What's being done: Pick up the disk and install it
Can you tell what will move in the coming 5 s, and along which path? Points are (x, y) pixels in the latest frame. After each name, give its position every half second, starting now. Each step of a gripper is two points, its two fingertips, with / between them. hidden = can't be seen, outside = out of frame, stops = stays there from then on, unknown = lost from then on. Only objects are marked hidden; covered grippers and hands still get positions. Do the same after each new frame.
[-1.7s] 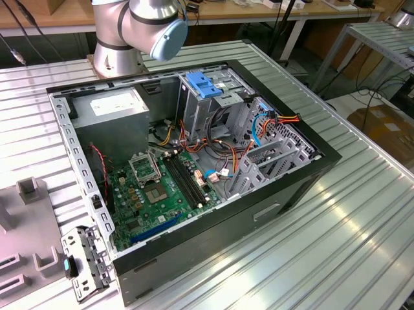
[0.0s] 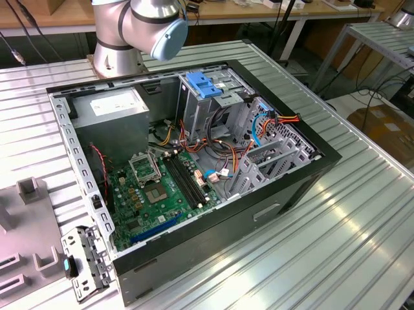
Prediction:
hard disk in blue caddy: hidden hidden hidden hidden hidden hidden hidden hidden (1, 94) (2, 87) (5, 76)

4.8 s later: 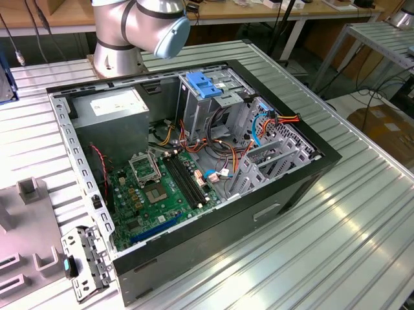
hard disk in blue caddy: (4, 79) (6, 71) (8, 63) (11, 56) (14, 52) (17, 49) (20, 49) (23, 50) (26, 50) (28, 50) (41, 49)

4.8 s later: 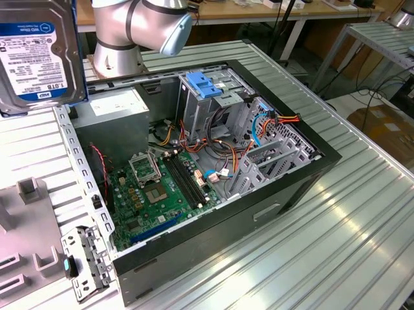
hard disk in blue caddy: (35, 50) (49, 48) (64, 47) (80, 46) (98, 45) (111, 44) (123, 45) (134, 48) (140, 50) (144, 52) (146, 53)
gripper: outside (10, 20)/(14, 32) (28, 19)/(32, 31) (49, 19)/(55, 30) (68, 18)/(74, 29) (86, 17)/(93, 28) (102, 18)/(109, 29) (110, 23)/(117, 33) (117, 26)/(125, 36) (122, 27)/(129, 38) (122, 28)/(130, 38)

